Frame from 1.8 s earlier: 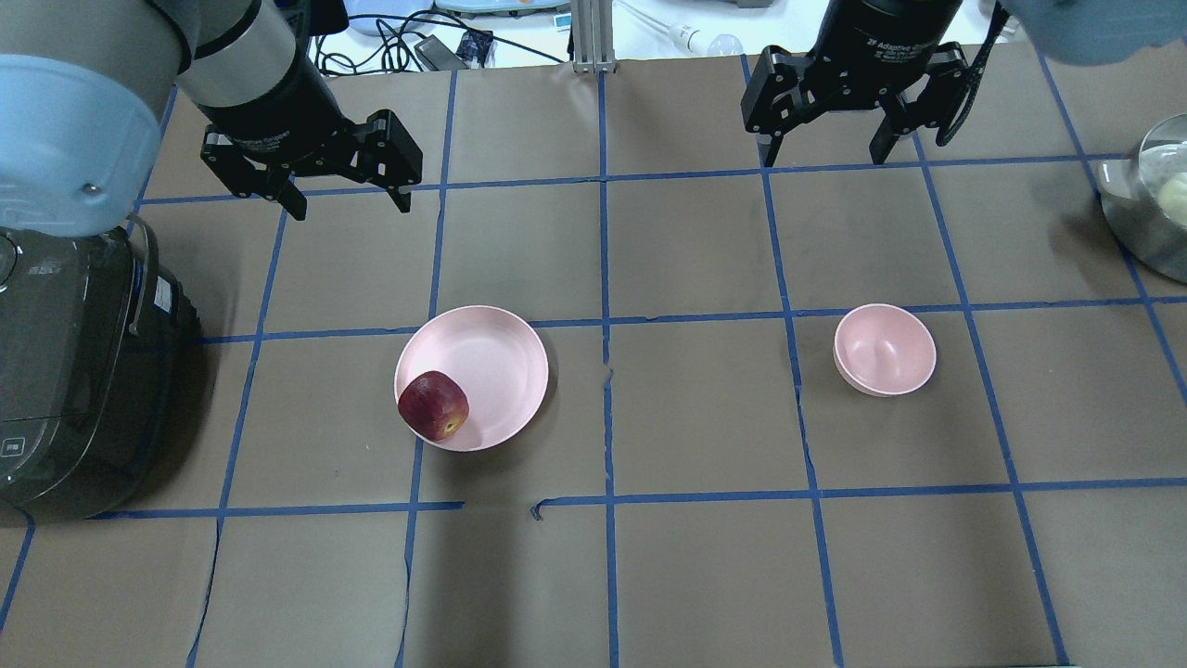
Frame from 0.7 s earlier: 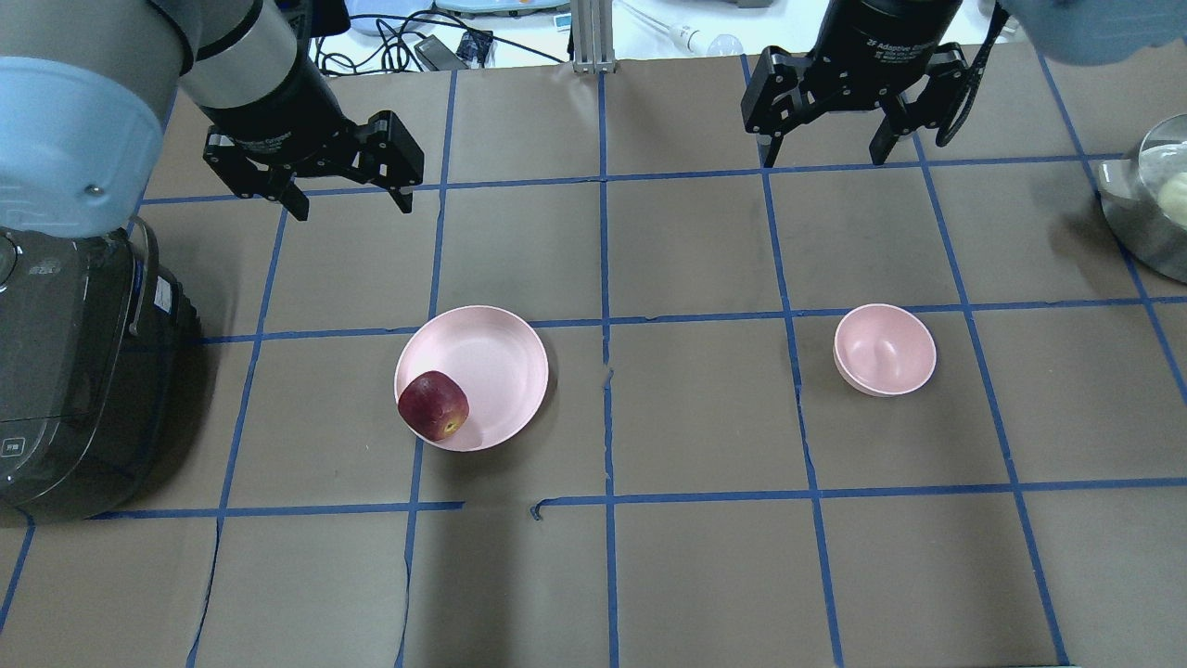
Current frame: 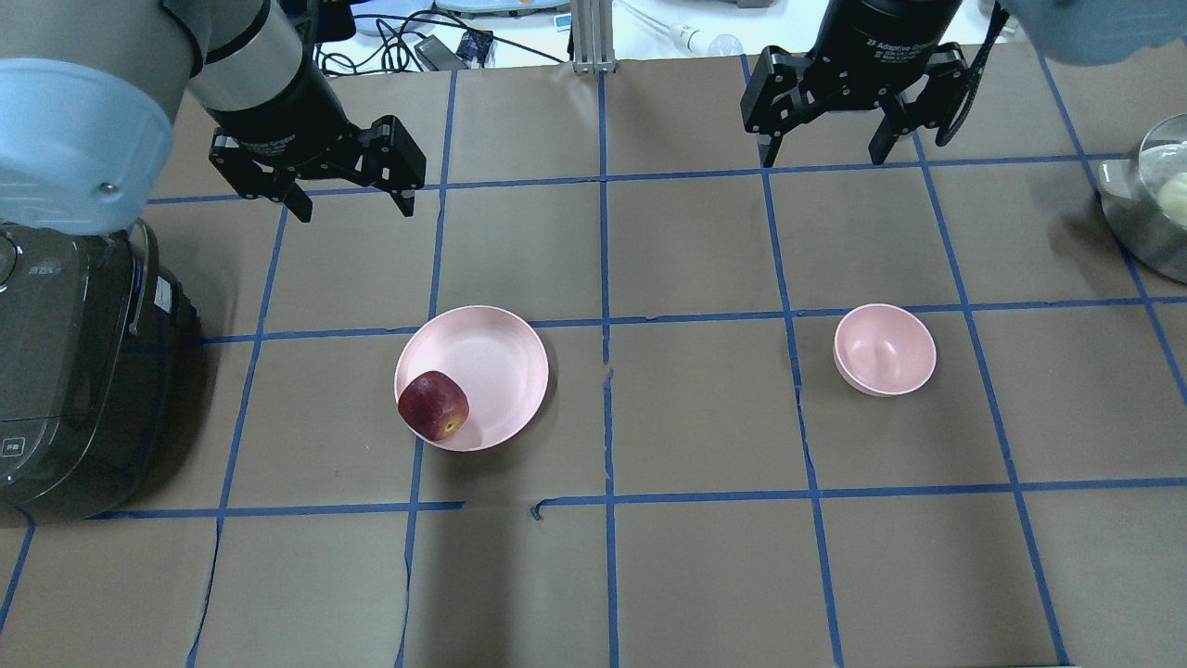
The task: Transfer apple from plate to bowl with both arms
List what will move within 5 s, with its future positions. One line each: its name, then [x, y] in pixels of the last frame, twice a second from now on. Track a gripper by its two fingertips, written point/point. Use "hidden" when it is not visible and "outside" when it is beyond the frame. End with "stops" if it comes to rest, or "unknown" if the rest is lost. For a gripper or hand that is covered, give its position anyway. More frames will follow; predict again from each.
red apple: [432, 405] [432, 405] [432, 405] [432, 405] [432, 405] [432, 405] [432, 405] [432, 405] [436, 400] [461, 360] [485, 320]
small pink bowl: [885, 349] [885, 349] [885, 349] [885, 349] [885, 349] [885, 349] [885, 349] [884, 354] [873, 362] [810, 361] [747, 360]
robot's left gripper: [312, 214]/[406, 207] [314, 213]/[407, 207] [313, 210]/[407, 204] [330, 245]/[420, 244] [363, 319]/[442, 325] [389, 360]/[460, 372] [397, 372]/[465, 390] [402, 375]/[468, 394] [410, 387]/[470, 405] [421, 347]/[474, 360] [442, 300]/[500, 298]
robot's right gripper: [770, 158]/[870, 157] [770, 157]/[870, 157] [770, 157]/[870, 156] [770, 157]/[870, 156] [845, 160]/[943, 157] [931, 241]/[1020, 243] [902, 347]/[976, 349] [899, 376]/[943, 376] [924, 360]/[927, 360] [894, 326]/[898, 326] [773, 343]/[777, 343]

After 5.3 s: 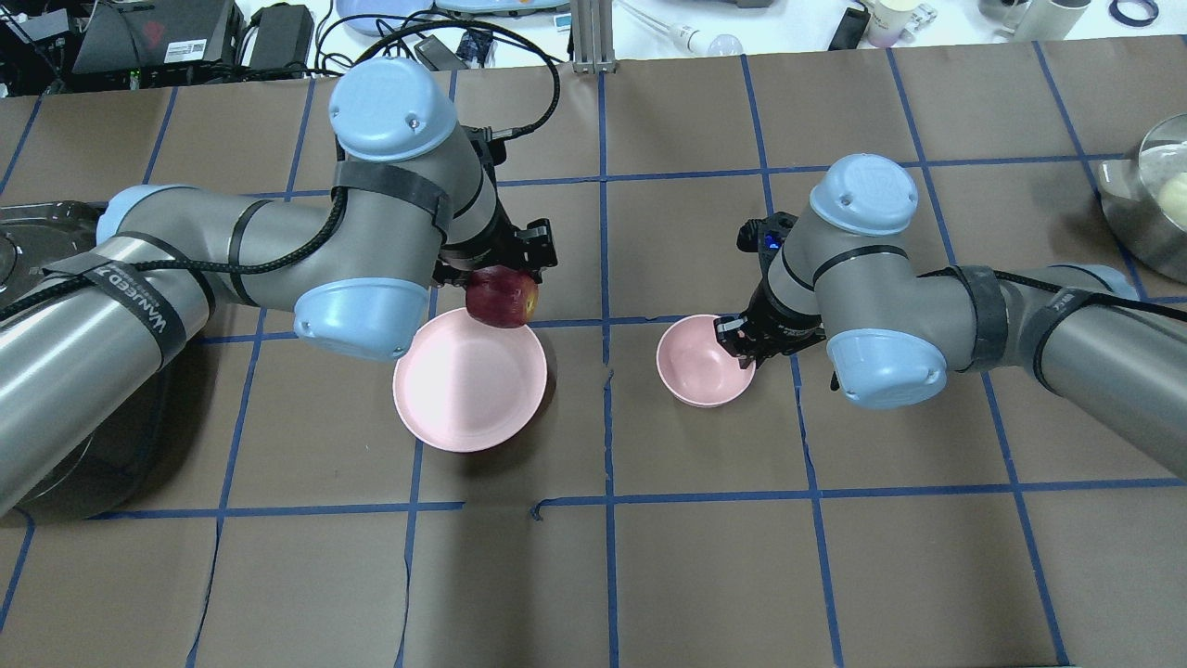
red apple: [501, 295] [547, 306] [611, 327] [643, 337] [674, 347] [705, 358] stops
robot's left gripper: [474, 287]/[533, 276] [515, 299]/[572, 279] [583, 326]/[637, 297] [662, 328]/[711, 294] [689, 349]/[735, 317] [679, 355]/[730, 327] [657, 322]/[723, 294] [505, 256]/[575, 237] [324, 226]/[404, 212] [262, 212]/[355, 197] [246, 209]/[342, 195]
robot's right gripper: [746, 357]/[752, 357] [739, 324]/[793, 323] [768, 222]/[856, 219] [790, 180]/[889, 175] [791, 174]/[891, 169] [791, 170]/[891, 165] stops

